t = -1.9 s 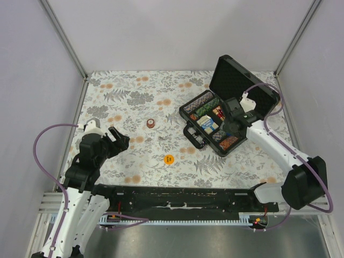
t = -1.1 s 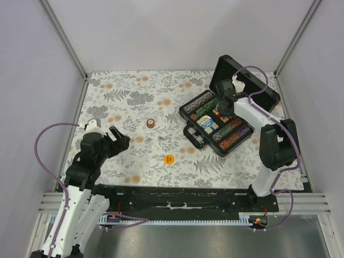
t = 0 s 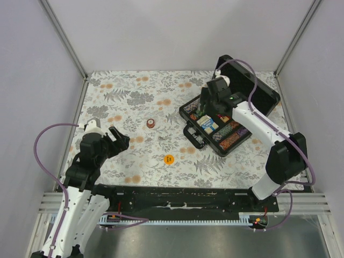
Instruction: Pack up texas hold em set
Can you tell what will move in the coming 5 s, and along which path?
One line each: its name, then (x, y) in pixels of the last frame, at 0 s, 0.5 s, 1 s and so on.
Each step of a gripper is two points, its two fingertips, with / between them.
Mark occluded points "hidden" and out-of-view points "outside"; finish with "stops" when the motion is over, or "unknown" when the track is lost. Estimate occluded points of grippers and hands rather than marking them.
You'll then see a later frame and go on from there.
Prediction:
orange big blind button: (169, 159) (169, 159) (169, 159) (169, 159) (169, 160) (169, 160) (180, 147) (201, 125) (206, 121) stops
robot's right gripper: (200, 109)/(215, 111) (163, 151)/(179, 146) (161, 160)/(177, 154) (163, 161)/(177, 156) (164, 162)/(174, 158) (165, 161)/(173, 157) (173, 143)/(182, 140) (200, 120)/(209, 119) (202, 121)/(213, 120) (199, 119)/(213, 118) (169, 123)/(182, 119)

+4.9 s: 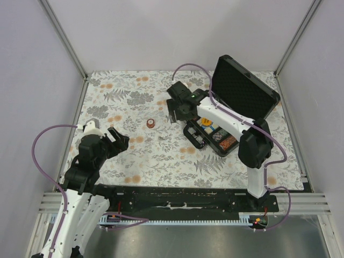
small silver key: (161, 138) (161, 138) (161, 138) hidden hidden (213, 117) (213, 117) (213, 117) (213, 117) (213, 117) hidden
robot's right gripper: (174, 121)/(188, 118) (160, 139)/(169, 133) (159, 140)/(163, 137) (165, 130)/(165, 130) (206, 104)/(206, 104) (212, 111)/(214, 111) (200, 113)/(207, 113) (154, 142)/(162, 138) (145, 143)/(153, 137) (150, 139)/(152, 137) (174, 116)/(177, 115)

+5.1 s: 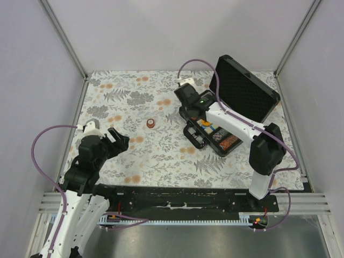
robot's left gripper: (113, 144)/(128, 138) (113, 144)/(128, 138) (113, 144)/(128, 138) (113, 144)/(128, 138) (114, 145)/(129, 138) (123, 148)/(137, 141) (135, 128)/(149, 122) (144, 119)/(159, 117) (141, 126)/(156, 124) (144, 125)/(155, 124) (146, 126)/(154, 125)
robot's right gripper: (189, 112)/(193, 110) (213, 116)/(218, 116) (212, 117)/(221, 117) (195, 112)/(197, 112) (187, 118)/(188, 118) (174, 115)/(177, 114) (170, 118)/(175, 117) (174, 115)/(179, 114) (177, 112)/(183, 111) stops

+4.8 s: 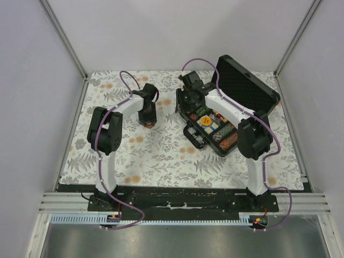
red poker chip stack: (150, 123) (150, 123) (149, 116) hidden hidden hidden hidden hidden (171, 120) (185, 119) (189, 118)
robot's left gripper: (146, 126)/(153, 125) (147, 126)/(154, 125) (146, 118)/(154, 117) (155, 120)/(162, 122) (158, 120)/(165, 124) (160, 122)/(166, 126) (160, 124)/(166, 128) (159, 125)/(165, 129) (153, 116)/(167, 125) (153, 113)/(168, 121) (154, 114)/(168, 121)
robot's right gripper: (176, 112)/(181, 111) (175, 112)/(180, 112) (170, 110)/(176, 111) (164, 106)/(171, 108) (163, 112)/(169, 116) (161, 118)/(166, 122) (160, 123)/(162, 125) (160, 126)/(161, 126) (168, 120)/(169, 120) (185, 117)/(186, 117) (189, 118)/(190, 117)

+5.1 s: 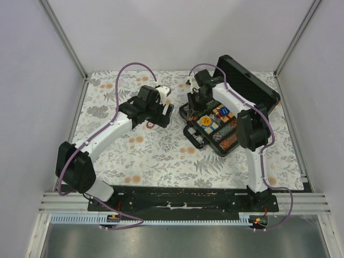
robot's left gripper: (154, 115)/(169, 122) (155, 115)/(169, 122) (156, 115)/(170, 122) (156, 115)/(170, 122) (154, 114)/(169, 121) (154, 114)/(168, 121) (154, 114)/(168, 121) (152, 114)/(167, 120) (146, 119)/(162, 123) (142, 125)/(154, 125) (144, 126)/(155, 125)
robot's right gripper: (190, 117)/(191, 117) (195, 112)/(196, 112) (195, 114)/(196, 114) (194, 114)/(195, 114) (194, 115)/(197, 113) (192, 115)/(198, 113) (196, 111)/(198, 110) (197, 107)/(201, 106) (193, 106)/(198, 105) stops

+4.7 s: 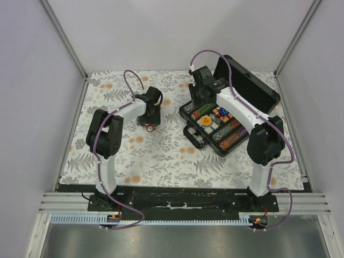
red poker chip stack: (148, 124) (148, 124) (147, 124) (148, 124) (148, 124) (149, 123) (153, 120) (154, 114) stops
robot's left gripper: (143, 126)/(155, 126) (143, 126)/(154, 125) (142, 125)/(153, 123) (145, 125)/(151, 124) (145, 125)/(152, 124) (146, 124)/(152, 123) (150, 121)/(156, 119) (152, 113)/(158, 110) stops
robot's right gripper: (194, 104)/(199, 103) (195, 104)/(200, 103) (195, 106)/(200, 104) (195, 106)/(200, 105) (193, 106)/(198, 105) (192, 107)/(196, 106) (181, 120)/(189, 119) (166, 118)/(174, 119) (154, 114)/(163, 115) (153, 113)/(161, 114) (153, 112)/(159, 113)

